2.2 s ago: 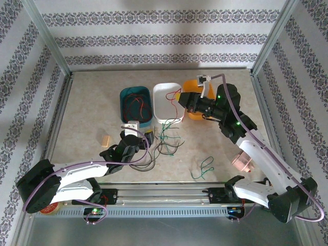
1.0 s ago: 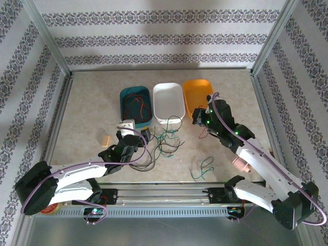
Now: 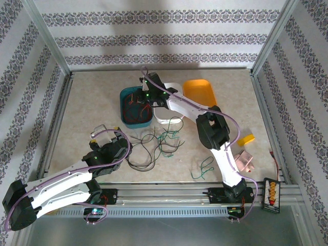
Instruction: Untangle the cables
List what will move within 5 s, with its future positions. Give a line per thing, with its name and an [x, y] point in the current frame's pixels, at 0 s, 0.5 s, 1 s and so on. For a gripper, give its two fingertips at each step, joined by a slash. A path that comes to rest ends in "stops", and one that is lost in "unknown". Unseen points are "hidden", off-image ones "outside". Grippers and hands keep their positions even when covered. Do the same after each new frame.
green cable: [204, 168] [204, 168] [204, 168] [204, 168] [203, 168] [201, 168] [200, 169] [200, 168] [200, 168] [198, 166] [196, 164]
robot's left gripper: [98, 137]/[114, 129] [99, 133]/[117, 127] [118, 128]/[136, 127] [153, 125]/[168, 130] [155, 124]/[171, 129] [154, 123]/[170, 128] [154, 122]/[170, 128] [155, 124]/[171, 130] [156, 122]/[172, 128] [155, 122]/[170, 129] [152, 121]/[168, 128]
robot's right gripper: [133, 98]/[133, 98] [130, 103]/[135, 104] [155, 92]/[163, 93] [198, 138]/[208, 141] [196, 167]/[205, 168] [199, 171]/[205, 172] [200, 171]/[204, 171] [200, 168]/[205, 168] [200, 167]/[208, 168] [199, 169]/[207, 170] [200, 168]/[200, 168]

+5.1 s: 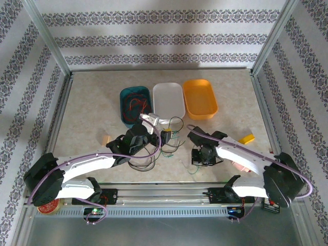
green cable: [196, 164] [192, 134] [193, 134] [193, 133] [194, 130] [193, 123] [191, 121] [188, 119] [184, 115] [197, 93] [202, 89]
robot's left gripper: [154, 122]/[169, 130] [174, 129]/[185, 138] [189, 127]/[195, 133] [190, 126]/[190, 126] [176, 125]/[176, 125] [167, 122]/[167, 122] [160, 124]/[160, 124] [162, 124]/[162, 124] [169, 117]/[170, 117] [153, 112]/[167, 114] [139, 112]/[155, 112]
robot's right gripper: [199, 164]/[199, 164] [193, 143]/[193, 143] [193, 143]/[193, 143] [198, 141]/[198, 141] [211, 138]/[211, 138] [217, 130]/[217, 130] [220, 123]/[220, 123] [207, 114]/[207, 114] [185, 124]/[185, 124] [211, 100]/[211, 100] [219, 99]/[219, 99]

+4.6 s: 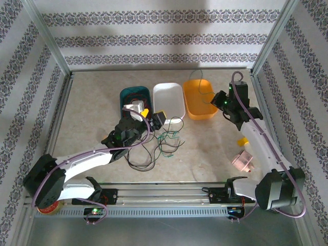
green cable: [201, 86] [202, 90] [195, 93] [196, 95] [197, 97] stops
robot's left gripper: [148, 110]/[163, 111] [139, 112]/[155, 112] [139, 113]/[155, 113] [139, 113]/[155, 113] [139, 114]/[156, 114] [141, 116]/[157, 116] [142, 122]/[159, 123] [143, 125]/[159, 126] [147, 128]/[163, 130] [156, 130]/[170, 133] [160, 132]/[168, 135]
robot's right gripper: [215, 98]/[215, 98] [219, 100]/[219, 100] [210, 98]/[210, 98] [206, 105]/[206, 105] [205, 106]/[210, 108] [204, 101]/[213, 104] [178, 136]/[186, 136] [174, 138]/[179, 138] [181, 132]/[181, 132] [184, 131]/[185, 131] [185, 132]/[185, 132]

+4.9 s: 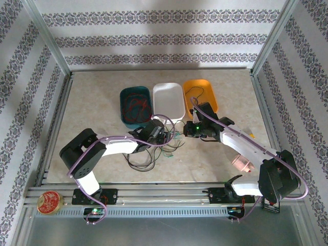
green cable: [173, 134] [173, 134] [173, 133] [173, 131] [173, 130] [174, 129] [173, 130] [172, 131] [173, 132] [177, 132] [180, 131]
short black cable: [174, 134] [175, 134] [175, 134] [175, 133] [174, 133] [175, 132] [174, 133] [174, 132] [175, 134] [178, 136] [182, 138]
robot's left gripper: [159, 133]/[168, 135] [162, 132]/[168, 134] [166, 135]/[166, 135] [167, 132]/[167, 132] [168, 132]/[168, 132] [168, 133]/[168, 133] [168, 133]/[169, 133] [166, 129]/[166, 129] [168, 130]/[168, 130] [163, 128]/[168, 130] [160, 133]/[170, 138]
robot's right gripper: [185, 131]/[185, 131] [187, 133]/[187, 133] [182, 134]/[187, 135] [176, 132]/[182, 134] [175, 126]/[180, 128] [178, 124]/[183, 126] [176, 128]/[178, 128] [179, 129]/[179, 129] [184, 130]/[184, 130] [188, 130]/[188, 130] [191, 131]/[191, 131]

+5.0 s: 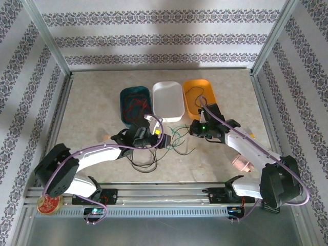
green cable: [171, 141] [173, 138] [172, 136] [179, 133] [186, 133] [186, 135] [186, 136] [178, 138] [176, 118] [197, 91] [202, 102]
green cable: [180, 131] [182, 129] [181, 126] [190, 123] [199, 122] [198, 125] [199, 123] [205, 118] [206, 128] [206, 134] [206, 133]
short black cable: [182, 138] [183, 137] [182, 133] [188, 131] [194, 132] [195, 135] [197, 134] [200, 133] [203, 140] [204, 147] [204, 147]
robot's left gripper: [160, 132]/[170, 138] [172, 145]/[172, 145] [179, 144]/[179, 144] [170, 147]/[170, 148] [164, 145]/[165, 146] [178, 131]/[187, 139] [189, 138]/[189, 138] [176, 146]/[176, 146] [174, 126]/[174, 126] [199, 94]/[199, 94] [197, 91]/[207, 93]
robot's right gripper: [191, 131]/[191, 131] [190, 131]/[190, 131] [186, 129]/[186, 129] [192, 125]/[192, 125] [206, 126]/[206, 126] [202, 128]/[202, 128] [201, 126]/[201, 126] [210, 120]/[210, 120] [210, 137]/[210, 137] [211, 142]/[211, 142] [211, 141]/[211, 141]

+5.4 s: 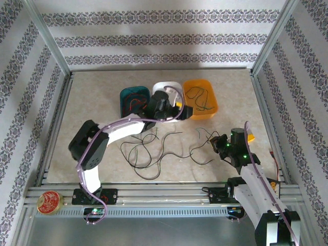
green cable: [206, 133] [202, 128] [199, 124] [197, 120] [198, 115] [196, 115] [191, 115] [191, 114] [207, 105] [205, 103] [202, 104]
short black cable: [204, 147] [202, 139] [199, 134] [197, 133] [197, 132] [196, 130] [196, 131] [195, 129] [181, 133] [174, 131] [169, 128]
robot's left gripper: [182, 105]/[193, 109] [188, 138]/[197, 147] [192, 133]/[198, 138] [195, 130]/[195, 130] [176, 133]/[176, 133] [176, 126]/[184, 131] [189, 132]/[197, 139] [197, 129]/[197, 129] [177, 138]/[178, 138] [167, 135]/[167, 135] [165, 130]/[165, 130]
robot's right gripper: [210, 141]/[210, 141] [205, 131]/[205, 131] [202, 129]/[202, 129] [200, 129]/[200, 129] [207, 120]/[207, 120] [204, 121]/[204, 121] [197, 121]/[197, 121] [195, 120]/[195, 120] [211, 112]/[211, 112] [212, 110]/[212, 110] [207, 97]/[208, 103]

